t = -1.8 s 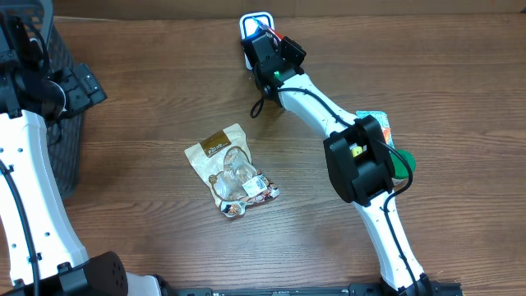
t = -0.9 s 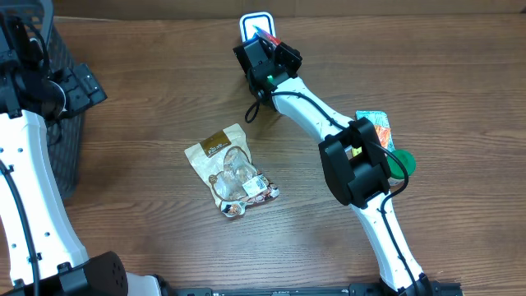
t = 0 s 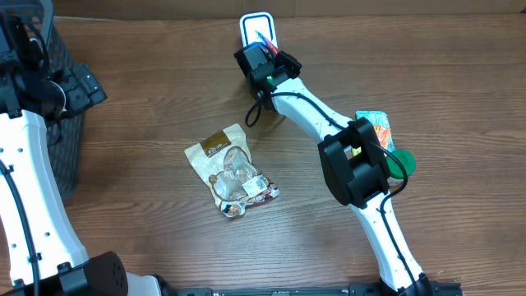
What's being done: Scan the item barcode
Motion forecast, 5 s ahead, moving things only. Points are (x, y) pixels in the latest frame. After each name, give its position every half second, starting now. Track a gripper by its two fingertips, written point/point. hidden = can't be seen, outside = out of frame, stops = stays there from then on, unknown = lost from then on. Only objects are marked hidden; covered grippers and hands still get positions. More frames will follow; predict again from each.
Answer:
red stick packet: (271, 46) hidden hidden (348, 118) (347, 142) stops
beige snack pouch with clear window: (230, 170) (230, 170) (230, 170) (230, 170) (230, 170) (230, 170) (225, 172) (202, 183) (191, 188) (189, 191) (206, 185)
robot's right gripper: (295, 67)/(295, 67) (307, 84)/(307, 84) (342, 120)/(343, 119) (351, 130)/(352, 130) (350, 156)/(355, 155) (342, 152)/(355, 151) (300, 153)/(312, 153) (240, 178)/(252, 174) (216, 188)/(229, 182) (186, 164)/(201, 157) (213, 174)/(232, 163)

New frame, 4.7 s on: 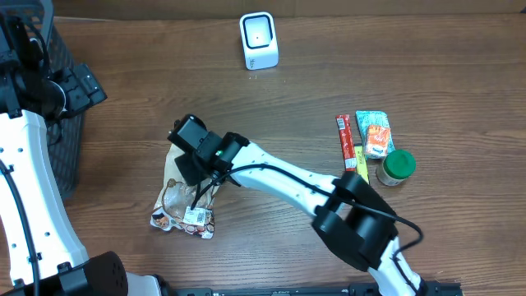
beige snack pouch with clear window: (189, 191) (217, 181) (241, 166) (241, 166) (241, 166) (242, 168) (247, 171) (251, 173) (249, 171) (225, 158) (211, 155)
robot's right gripper: (186, 171)/(204, 161) (237, 168)/(257, 159) (255, 147)/(280, 143) (254, 151)/(283, 143) (255, 164)/(282, 156) (257, 169)/(284, 160) (260, 174)/(288, 166) (270, 174)/(285, 170) (274, 168)/(280, 166) (245, 152)/(252, 150) (236, 154)/(243, 153)

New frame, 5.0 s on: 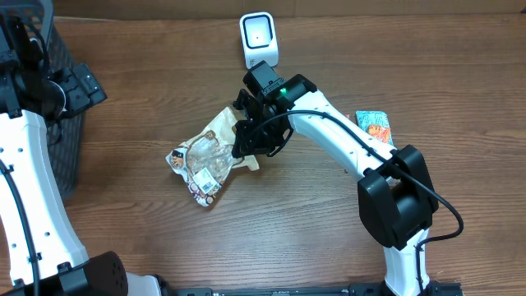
beige snack pouch with clear window: (211, 155) (219, 92) (207, 12) hidden (288, 2) (276, 2) (262, 10) (257, 18) (255, 25) (253, 33) (260, 43)
robot's right gripper: (236, 154)/(243, 153) (246, 93)/(252, 92) (243, 17)/(249, 15) outside (297, 10)/(304, 11) (283, 17)/(290, 17) (267, 28)/(274, 26) (253, 53)/(260, 50) (250, 57)/(256, 54) (248, 62)/(255, 58) (280, 69)/(287, 65)

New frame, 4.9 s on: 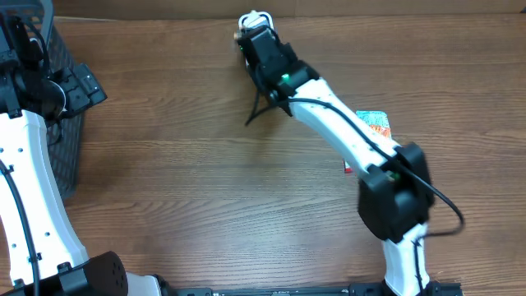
beige snack pouch with clear window: (255, 33) (291, 106) (317, 160) stops
robot's right gripper: (273, 63)/(280, 59) (306, 137)/(336, 114) (312, 134)/(348, 112) (308, 128)/(344, 106) (306, 123)/(342, 101) (306, 123)/(341, 101) (306, 123)/(342, 101) (286, 134)/(319, 109) (259, 154)/(286, 121) (287, 129)/(327, 94) (352, 121)/(410, 86)

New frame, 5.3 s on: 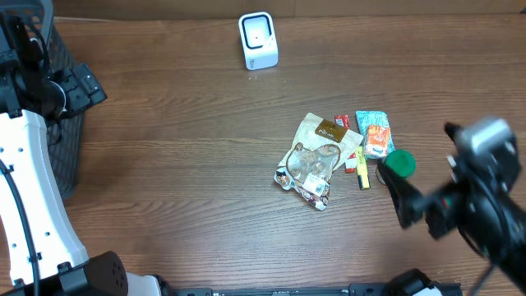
robot's left gripper: (52, 118)/(97, 92) (52, 118)/(97, 91) (52, 118)/(97, 91) (52, 118)/(97, 91) (52, 118)/(97, 91) (52, 118)/(97, 91) (52, 118)/(97, 91) (53, 118)/(97, 92) (38, 119)/(87, 90) (11, 138)/(69, 104) (80, 170)/(133, 148)
robot's right gripper: (381, 163)/(441, 126) (376, 193)/(431, 160) (368, 177)/(425, 150) (355, 176)/(402, 154) (342, 182)/(381, 163) stops

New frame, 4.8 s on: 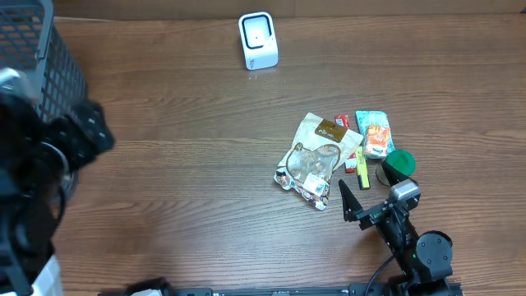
robot's left gripper: (45, 141)/(101, 114) (107, 214)/(154, 194) (124, 227)/(166, 209) (130, 173)/(170, 163) (140, 177)/(178, 171) (139, 173)/(181, 173) stops

